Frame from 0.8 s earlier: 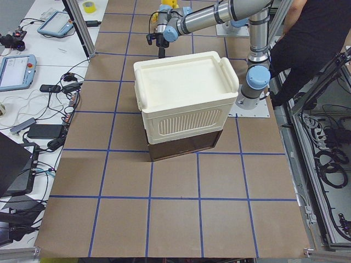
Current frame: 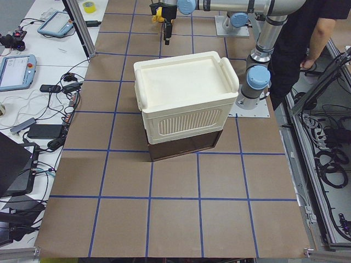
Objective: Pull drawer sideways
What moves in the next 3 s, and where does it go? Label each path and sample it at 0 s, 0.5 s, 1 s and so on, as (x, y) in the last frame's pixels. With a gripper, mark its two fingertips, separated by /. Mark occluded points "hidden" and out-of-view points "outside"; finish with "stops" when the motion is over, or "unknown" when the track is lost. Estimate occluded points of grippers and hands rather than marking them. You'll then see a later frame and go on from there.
black robot gripper: (167, 45)/(167, 43) (171, 41)/(172, 40) (172, 40)/(173, 39) (171, 41)/(172, 40) (170, 42)/(171, 41) stops

